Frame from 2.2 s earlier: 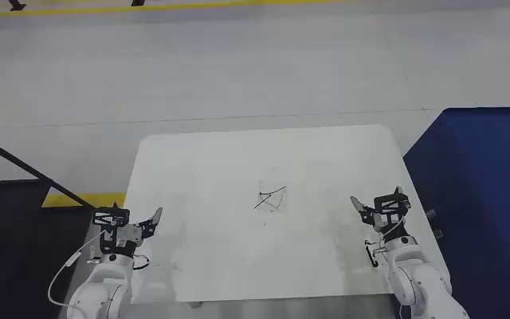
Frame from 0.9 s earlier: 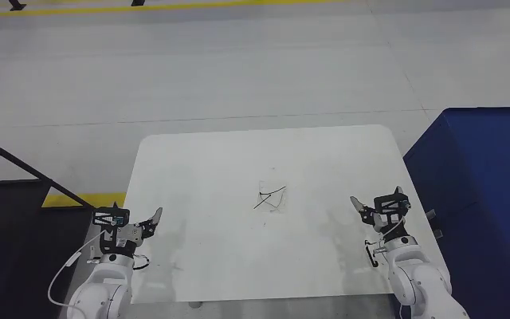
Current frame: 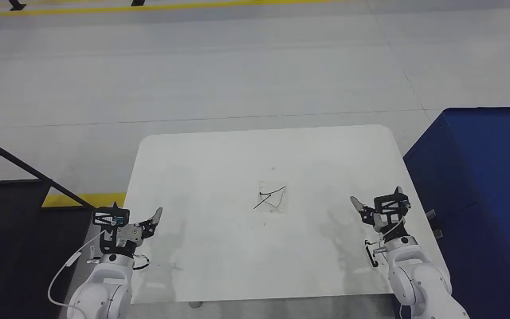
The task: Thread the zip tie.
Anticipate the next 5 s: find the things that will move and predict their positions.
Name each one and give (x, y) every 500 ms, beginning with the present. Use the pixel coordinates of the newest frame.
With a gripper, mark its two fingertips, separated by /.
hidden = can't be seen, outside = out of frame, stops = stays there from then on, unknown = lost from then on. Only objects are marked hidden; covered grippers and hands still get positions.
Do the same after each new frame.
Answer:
robot's left gripper: (114, 203)/(165, 209) (127, 200)/(156, 203) (121, 201)/(161, 206) (114, 203)/(165, 209) stops
robot's right gripper: (349, 198)/(398, 189) (356, 193)/(386, 187) (359, 192)/(383, 187) (353, 188)/(383, 180) (314, 204)/(345, 179) (311, 200)/(340, 169) (288, 182)/(292, 133) (275, 206)/(270, 160) (275, 208)/(269, 161) (277, 202)/(266, 158) (270, 189)/(270, 189)

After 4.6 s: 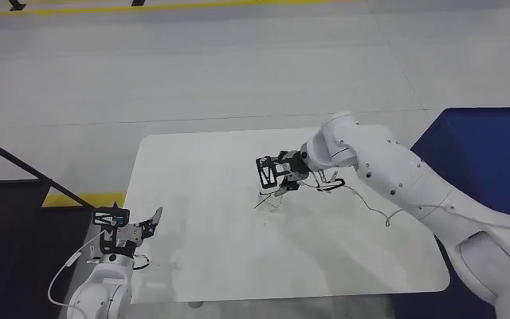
black zip tie: (263, 201) (263, 201) (263, 201) (263, 201) (263, 201) (263, 201) (260, 201) (253, 198) (246, 195) (244, 198) (228, 203)
robot's right gripper: (278, 198)/(268, 162) (268, 192)/(268, 192) (261, 201)/(258, 192) (270, 198)/(264, 189) (271, 203)/(267, 196) (268, 205)/(264, 197) (264, 205)/(260, 198) (260, 203)/(260, 203) (247, 197)/(246, 196) (243, 200)/(242, 200) (223, 208)/(223, 208)

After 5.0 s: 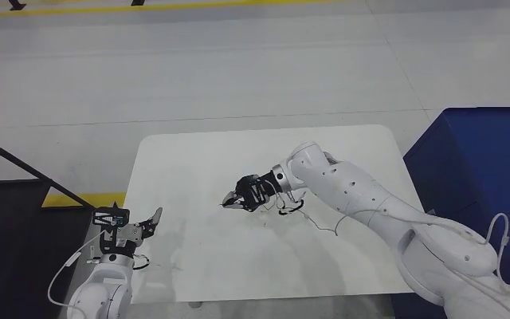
black zip tie: (228, 203) (224, 199) (221, 196) (218, 194) (214, 195) (210, 198) (207, 200) (206, 201) (204, 204) (202, 205) (200, 206)
robot's left gripper: (114, 203)/(165, 209) (150, 206)/(191, 221) (180, 216)/(215, 245) (212, 227)/(225, 250) (206, 214)/(207, 227) (204, 213)/(206, 224) (205, 214)/(207, 224) (204, 216)/(206, 226) (204, 217)/(205, 227) (203, 218)/(205, 228) (203, 219)/(203, 220)
robot's right gripper: (223, 208)/(223, 208) (219, 196)/(219, 196) (217, 196)/(217, 195) (211, 199)/(211, 198) (206, 202)/(206, 201) (203, 205)/(203, 205) (200, 208)/(200, 207) (200, 207)/(200, 206) (199, 208)/(199, 208) (197, 211)/(197, 210) (194, 214)/(194, 213)

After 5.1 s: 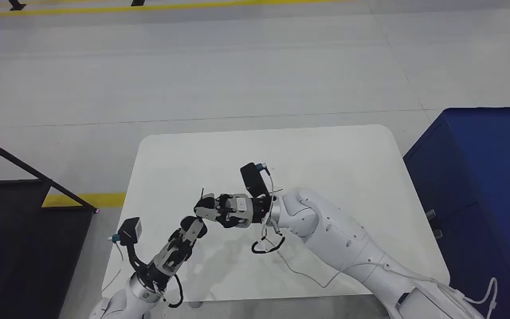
black zip tie: (199, 206) (201, 202) (198, 200) (189, 200) (189, 199) (189, 198) (191, 198) (192, 197) (199, 201) (225, 220) (238, 226)
robot's left gripper: (202, 218)/(202, 219) (199, 219)/(199, 219) (195, 217)/(195, 218) (178, 206)/(179, 207) (187, 214)/(188, 215) (187, 214)/(188, 215) (187, 214)/(188, 215) (187, 211)/(188, 212) (191, 211)/(192, 212) (211, 231)/(212, 232) (227, 234)/(227, 234)
robot's right gripper: (193, 214)/(193, 214) (193, 216)/(193, 208) (213, 226)/(208, 177) (253, 185)/(239, 179) (265, 182)/(242, 180) (265, 182)/(242, 180) (265, 182)/(242, 180) (268, 177)/(245, 188) (270, 172)/(246, 197) (254, 183)/(245, 221) (254, 189)/(247, 227)

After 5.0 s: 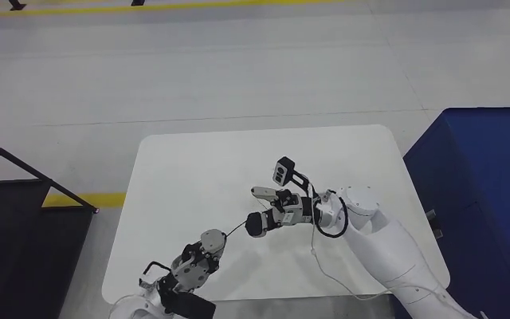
black zip tie: (238, 226) (232, 227) (246, 246) (254, 256) (256, 253) (258, 248) stops
robot's left gripper: (227, 234)/(227, 234) (225, 233)/(226, 234) (241, 272)/(241, 273) (243, 269)/(244, 270) (245, 263)/(245, 264) (246, 260)/(246, 260) (244, 257)/(244, 257) (246, 260)/(246, 260) (247, 260)/(247, 260) (227, 239)/(209, 237) (189, 196)/(196, 220)
robot's right gripper: (254, 189)/(247, 227) (259, 190)/(249, 224) (270, 187)/(263, 216) (262, 214)/(262, 234) (251, 236)/(253, 247) (245, 248)/(246, 252) (244, 250)/(245, 252) (244, 250)/(244, 250) (247, 247)/(247, 247) (259, 226)/(259, 227) (259, 236)/(259, 236)

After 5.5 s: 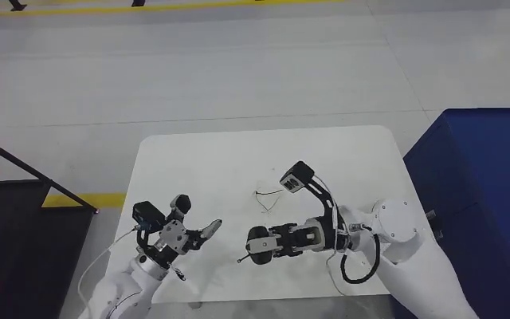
black zip tie: (258, 250) (217, 254) (218, 258) (265, 248) (280, 266) (304, 282) (310, 276) (289, 223) (332, 147) (356, 146) (365, 152)
robot's right gripper: (246, 248)/(246, 248) (195, 257)/(195, 256) (193, 264)/(193, 263) (231, 266)/(231, 264) (290, 240)/(288, 240) (348, 221)/(345, 221) (329, 262)/(327, 261) (287, 215)/(286, 215) (324, 131)/(323, 131) (361, 146)/(360, 146) (361, 146)/(360, 146)

